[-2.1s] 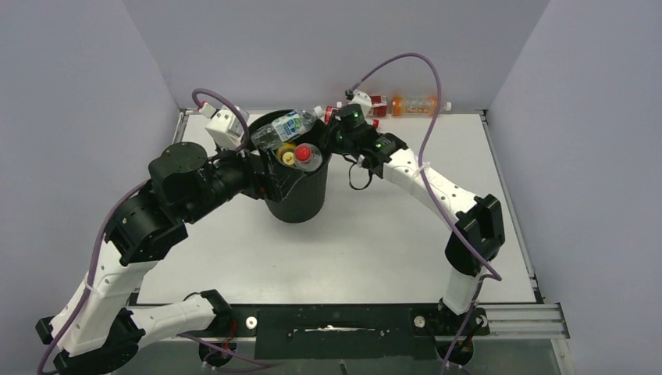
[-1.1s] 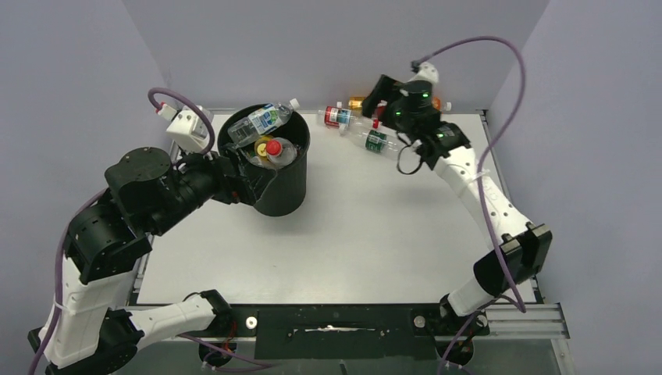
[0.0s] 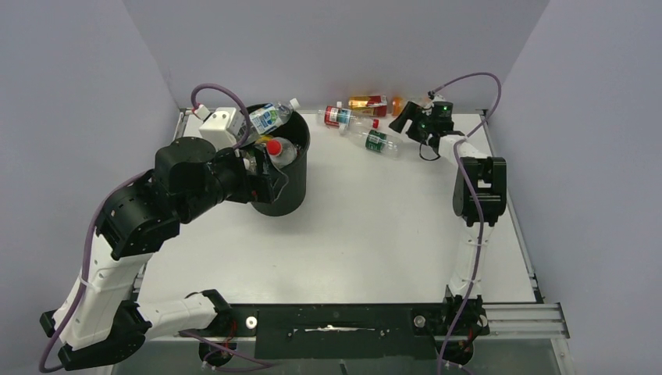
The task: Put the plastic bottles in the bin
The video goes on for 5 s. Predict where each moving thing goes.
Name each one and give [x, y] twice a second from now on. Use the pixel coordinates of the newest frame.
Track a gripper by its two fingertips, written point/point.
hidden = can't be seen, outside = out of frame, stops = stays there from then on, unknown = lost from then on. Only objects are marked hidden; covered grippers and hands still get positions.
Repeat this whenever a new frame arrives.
clear bottle with green label: [373, 141] [362, 146] [343, 153] [334, 152] [335, 149] [349, 133] [348, 146] [299, 209] [295, 206] [303, 194] [320, 175]
robot's left gripper: [253, 173]/[286, 177] [260, 179]/[292, 184] [258, 181]/[290, 186] [257, 183]/[288, 187] [257, 183]/[288, 187] [257, 183]/[288, 188] [260, 171]/[291, 177] [254, 156]/[287, 162] [255, 168]/[287, 172] [257, 164]/[288, 164] [263, 188]/[291, 190]
robot's right gripper: [390, 126]/[407, 134] [369, 147]/[383, 149] [358, 148]/[379, 147] [321, 166]/[342, 161] [333, 170]/[347, 168] [353, 158]/[368, 156] [356, 176]/[371, 169] [320, 234]/[328, 219] [313, 229]/[321, 212] [324, 201]/[330, 187] [337, 163]/[344, 150]

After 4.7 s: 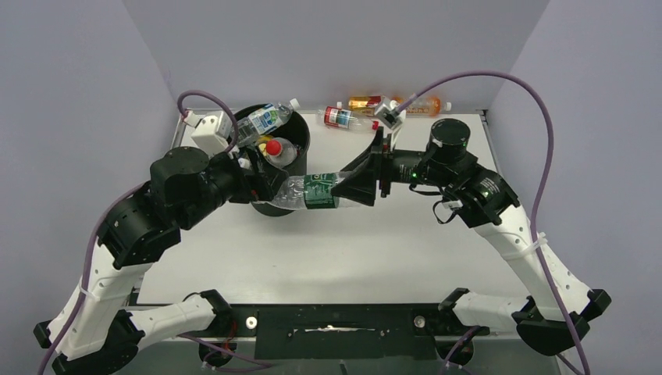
clear bottle with green label: [308, 192] [330, 161] [347, 123] [336, 107] [307, 116] [298, 118] [293, 122] stops
robot's left gripper: [257, 174]/[287, 174] [266, 193]/[293, 196] [237, 181]/[268, 184] [239, 184]/[272, 186] [235, 185]/[268, 188] [234, 186]/[268, 189] [234, 188]/[267, 191] [235, 190]/[268, 193] [235, 187]/[268, 190] [238, 179]/[274, 182] [232, 175]/[268, 178]
robot's right gripper: [332, 186]/[338, 172] [337, 151]/[345, 140] [376, 89]/[388, 82] [354, 84]/[367, 80] [299, 94]/[315, 85] [301, 95]/[318, 85] [283, 122]/[299, 110] [279, 122]/[306, 103] [364, 86]/[395, 80] [386, 113]/[406, 117] [375, 109]/[387, 112]

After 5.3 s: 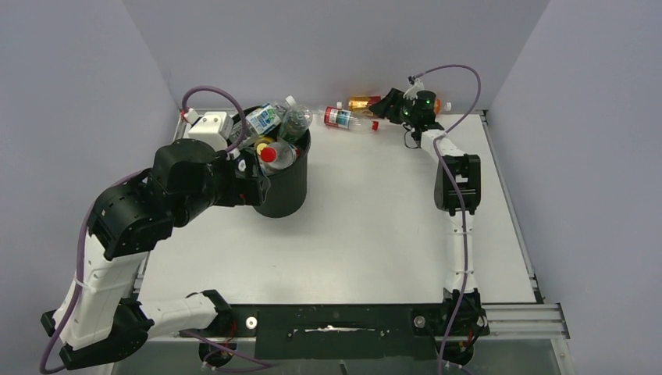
clear bottle with red and blue label: [346, 119] [345, 119] [344, 118] [343, 118] [343, 118] [344, 118] [344, 114] [342, 94] [328, 88] [287, 105] [259, 126]
robot's left gripper: [231, 178]/[268, 181] [223, 185]/[260, 187] [224, 188]/[261, 190] [225, 187]/[261, 189] [226, 187]/[263, 189] [225, 187]/[261, 189] [225, 189]/[261, 191] [225, 185]/[262, 187] [222, 157]/[259, 157] [227, 146]/[258, 140] [190, 147]/[203, 134]
robot's right gripper: [370, 108]/[380, 111] [368, 124]/[374, 127] [358, 133]/[368, 136] [368, 120]/[380, 124] [364, 124]/[373, 127] [360, 127]/[367, 129] [363, 136]/[367, 138] [366, 107]/[371, 107] [357, 109]/[363, 106] [329, 130]/[333, 122] [301, 147]/[305, 139]

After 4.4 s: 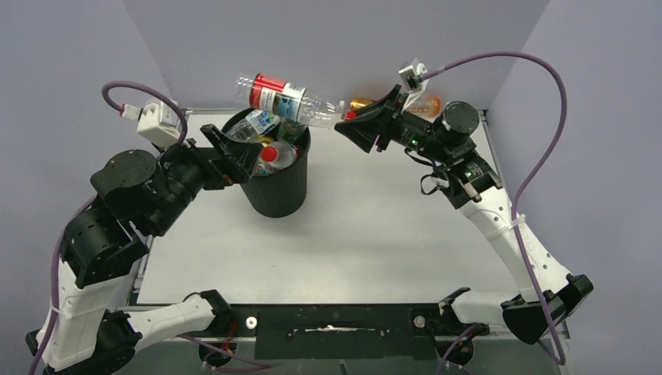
clear bottle with red and blue label: [292, 102] [263, 123] [235, 144] [223, 143] [217, 136] [184, 117] [170, 99] [204, 87] [214, 47] [241, 38] [246, 63]
robot's left gripper: [228, 148]/[260, 143] [196, 147]/[213, 135] [203, 153]/[213, 139] [200, 145]/[209, 138] [196, 139]/[208, 136] [139, 113]/[149, 108] [156, 107]/[178, 106] [195, 100]/[229, 100] [210, 59]/[239, 58] [229, 28]/[253, 29] [230, 55]/[248, 55]
robot's right gripper: [336, 124]/[340, 117] [304, 146]/[307, 137] [286, 158]/[288, 148] [280, 163]/[283, 154] [279, 168]/[290, 141] [316, 146]/[333, 126] [322, 150]/[339, 132] [334, 148]/[352, 130] [353, 146]/[371, 129] [371, 152]/[388, 135] [372, 157]/[389, 141]

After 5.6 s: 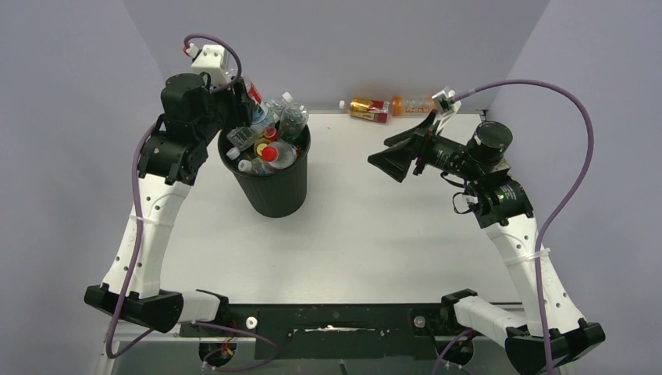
clear bottle with red and blue label: [252, 98] [264, 108] [274, 114] [277, 117] [273, 117] stops
amber bottle with gold and red label: [366, 110] [366, 110] [366, 110] [366, 110] [366, 110] [366, 110] [366, 110] [366, 110] [362, 109] [353, 113] [346, 119]
clear bottle with pale blue label and white cap: [260, 121] [260, 118] [267, 115] [272, 111] [268, 107] stops
robot's left gripper: [233, 100]/[251, 102] [242, 105]/[258, 109] [260, 115]/[276, 121] [259, 123]/[279, 130] [248, 118]/[277, 127] [235, 105]/[268, 113] [218, 113]/[254, 117] [218, 123]/[253, 127] [222, 131]/[257, 134] [226, 135]/[260, 139] [229, 140]/[263, 144]
robot's right gripper: [369, 156]/[384, 141] [364, 149]/[378, 137] [362, 147]/[377, 135] [362, 149]/[376, 137] [361, 150]/[375, 139] [362, 149]/[377, 138] [399, 115]/[420, 121] [399, 102]/[415, 108] [385, 91]/[397, 96] [364, 114]/[375, 120] [354, 130]/[366, 133]

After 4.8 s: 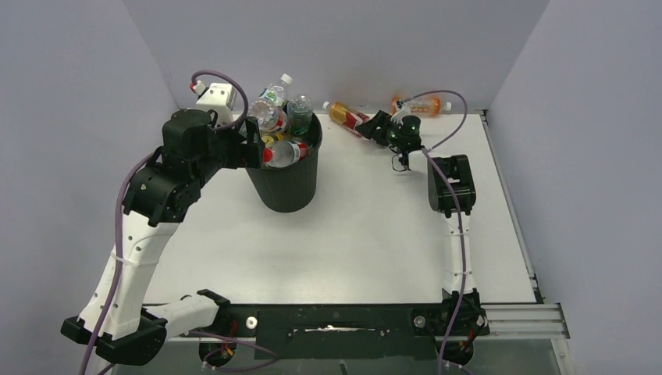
amber bottle with gold and red label: [348, 118] [343, 120] [342, 122] [342, 120] [349, 114] [352, 119] [345, 145] [308, 181] [277, 184] [282, 180] [293, 165]
robot's left gripper: [229, 140]/[262, 143] [229, 141]/[262, 145] [229, 141]/[262, 145] [230, 140]/[263, 144] [226, 137]/[260, 141] [221, 138]/[256, 141] [228, 132]/[261, 136] [224, 136]/[258, 139] [217, 161]/[243, 165] [231, 181]/[253, 184] [238, 185]/[262, 188]
robot's right gripper: [356, 128]/[367, 132] [354, 113]/[373, 111] [346, 128]/[363, 121] [338, 135]/[355, 128] [344, 136]/[358, 130] [360, 132]/[377, 123] [361, 166]/[374, 147] [323, 209]/[329, 187] [291, 210]/[296, 188] [288, 193]/[294, 172] [312, 156]/[319, 136]

